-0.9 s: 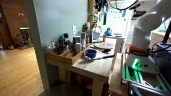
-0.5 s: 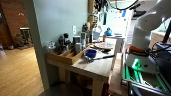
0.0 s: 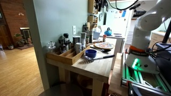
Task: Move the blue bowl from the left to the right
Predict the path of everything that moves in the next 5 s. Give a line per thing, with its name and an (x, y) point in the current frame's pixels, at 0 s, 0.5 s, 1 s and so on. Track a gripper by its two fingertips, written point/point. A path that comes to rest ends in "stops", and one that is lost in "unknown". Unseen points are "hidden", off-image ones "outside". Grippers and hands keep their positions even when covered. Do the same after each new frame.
blue bowl: (91, 54) (91, 54) (91, 54) (91, 54) (91, 54) (91, 54) (91, 54) (92, 50) (92, 45) (93, 40) (93, 28)
gripper: (99, 12)/(96, 10) (96, 21)/(93, 20) (98, 34)/(93, 35) (98, 37)/(93, 38) (99, 40)/(94, 41) (97, 44)/(92, 46) (97, 48)/(91, 49) (96, 51)/(93, 52) (95, 50)/(95, 51) (98, 40)/(98, 40) (98, 28)/(97, 28)

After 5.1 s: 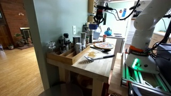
blue bowl: (93, 27) (92, 25) (91, 23) (94, 27) (96, 31) (98, 35) (97, 37) (96, 38) stops
gripper: (98, 27)/(98, 27) (99, 26)/(98, 26) (95, 24)/(95, 24) (99, 24)/(98, 24) (102, 30)/(102, 30) (101, 35)/(101, 35) (99, 36)/(99, 36) (99, 38)/(98, 38) (99, 38)/(98, 37) (104, 33)/(99, 33) (105, 27)/(99, 27)

